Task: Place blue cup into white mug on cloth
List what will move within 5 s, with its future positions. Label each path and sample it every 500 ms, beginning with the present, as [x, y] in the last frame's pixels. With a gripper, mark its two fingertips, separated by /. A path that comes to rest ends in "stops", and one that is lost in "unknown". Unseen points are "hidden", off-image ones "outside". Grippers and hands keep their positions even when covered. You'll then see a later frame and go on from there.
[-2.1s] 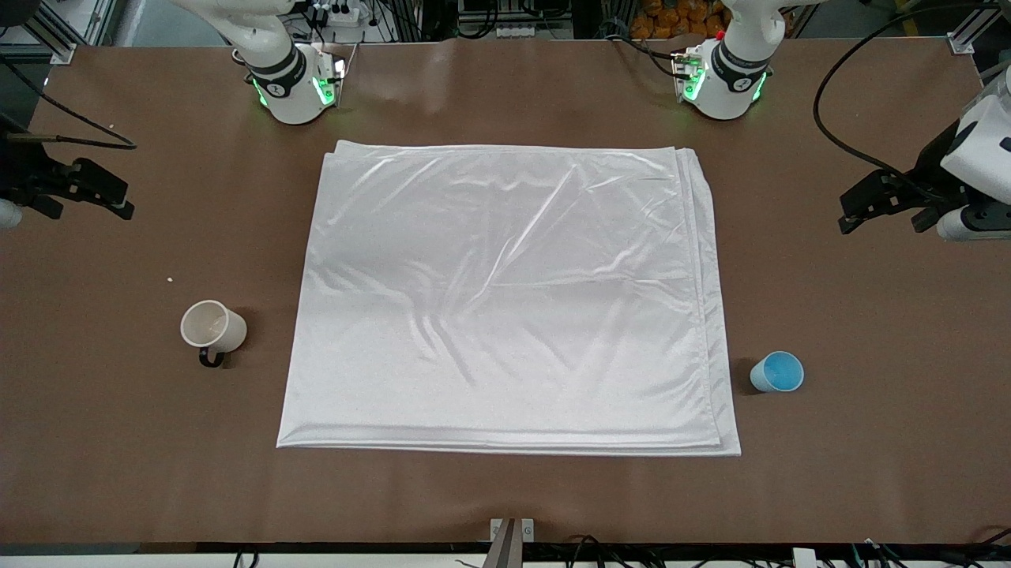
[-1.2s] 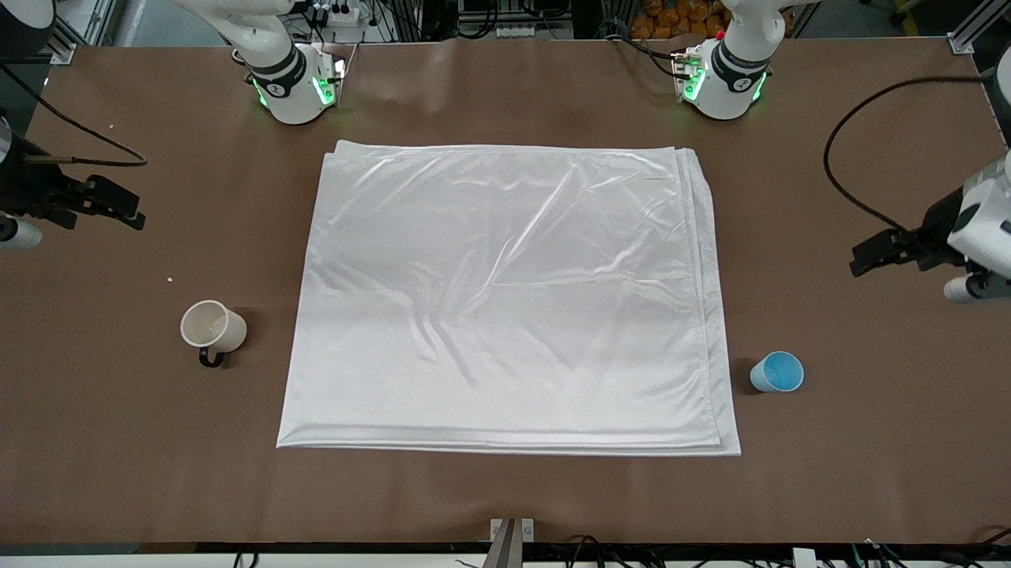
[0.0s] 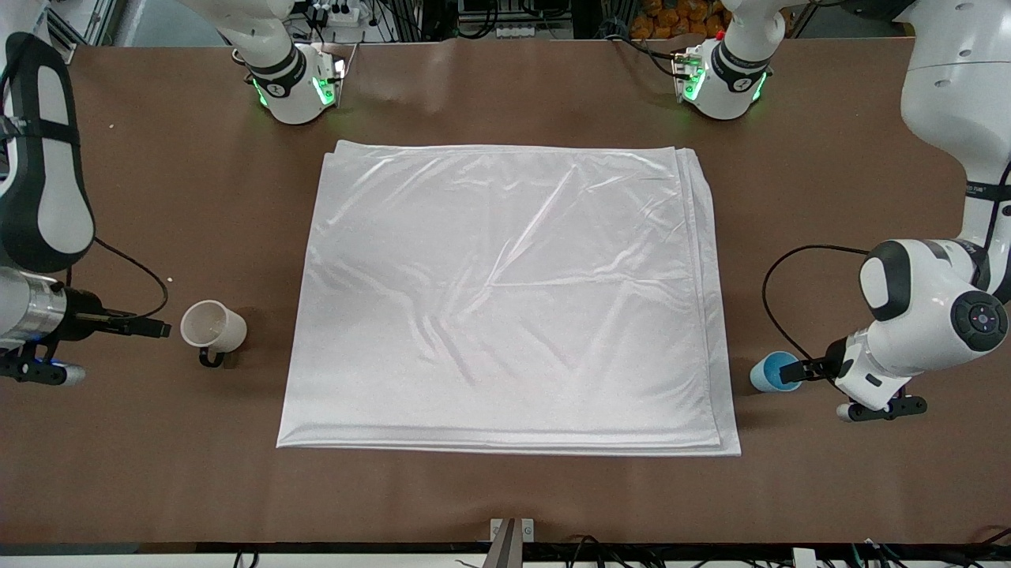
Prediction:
white mug with black handle: [213, 330] [213, 330] [213, 330] [213, 330] [213, 330] [213, 329] [212, 328] [239, 325] [305, 316] [389, 308] [473, 294]
blue cup: [777, 372] [777, 372] [777, 372] [777, 374] [777, 377] [785, 381] [797, 386] [799, 383] [794, 376] [785, 373] [772, 366]
robot's left gripper: [784, 379]/[827, 373] [780, 379]/[822, 373] [779, 378]/[820, 371] [779, 376]/[800, 374] [787, 376]/[789, 376] [802, 383]/[804, 383] [814, 391]/[816, 391] [814, 388]/[816, 388] [813, 382]/[815, 382] [800, 379]/[802, 379] [792, 374]/[794, 374]
robot's right gripper: [122, 322]/[167, 330] [148, 346]/[189, 355] [161, 352]/[200, 361] [174, 352]/[213, 361] [182, 351]/[222, 358] [193, 351]/[224, 354] [203, 352]/[211, 352] [222, 350]/[230, 351] [289, 340]/[297, 343] [373, 328]/[380, 334] [455, 306]/[460, 313]

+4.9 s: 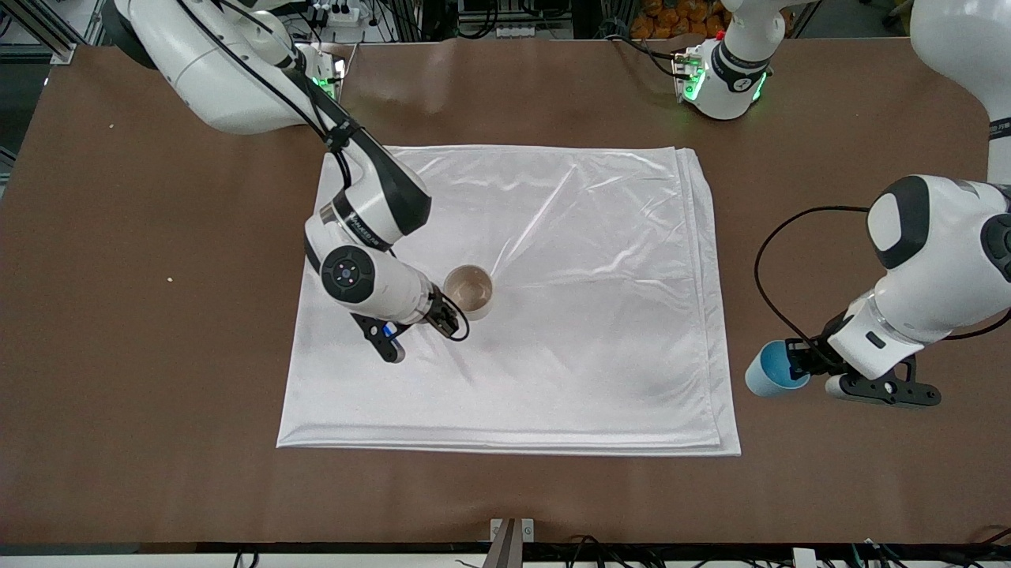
white mug with black handle: [468, 293] [498, 295] stops
blue cup: [777, 368] [746, 357] [679, 333] [613, 309] [555, 290] [530, 291] [506, 292] [497, 292] [503, 293] stops
robot's left gripper: [793, 375]/[795, 376] [762, 363]/[764, 363] [704, 343]/[706, 343] [636, 317]/[638, 317] [566, 283]/[568, 282] [521, 283]/[523, 283] [506, 282]/[507, 282] [509, 286]/[511, 286] [500, 288]/[517, 283] [505, 289]/[553, 274] [625, 254]/[687, 243]
robot's right gripper: [445, 308]/[451, 315] [474, 306]/[479, 313] [473, 309]/[482, 323] [437, 311]/[458, 346] [350, 330]/[381, 358] [283, 335]/[319, 354] [283, 325]/[321, 342] [283, 293]/[322, 305] [233, 272]/[276, 282] [157, 238]/[212, 249] [89, 237]/[153, 241]

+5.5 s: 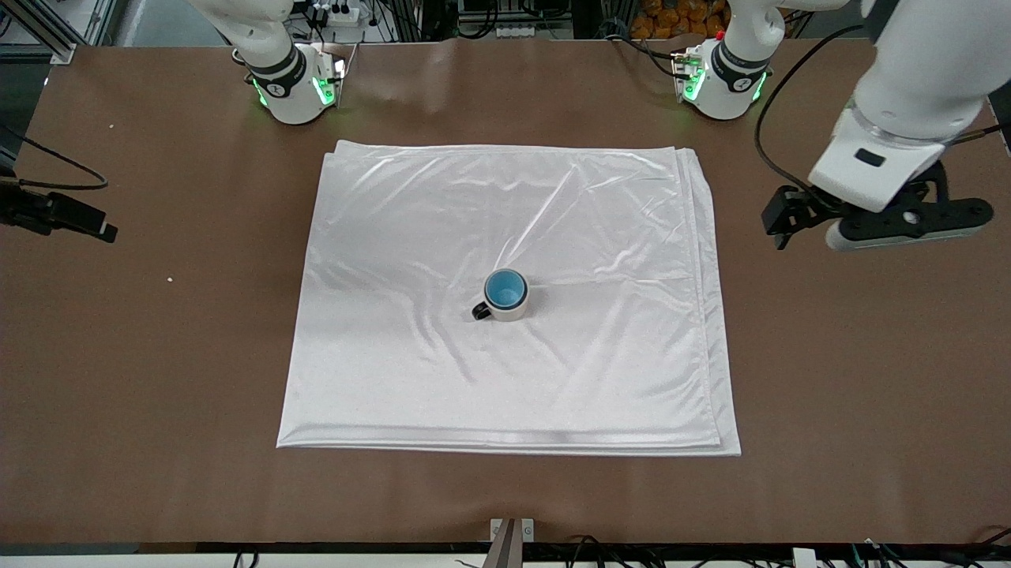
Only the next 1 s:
robot's left gripper: [779, 245]/[851, 237] [822, 241]/[879, 228] [825, 233]/[884, 221]

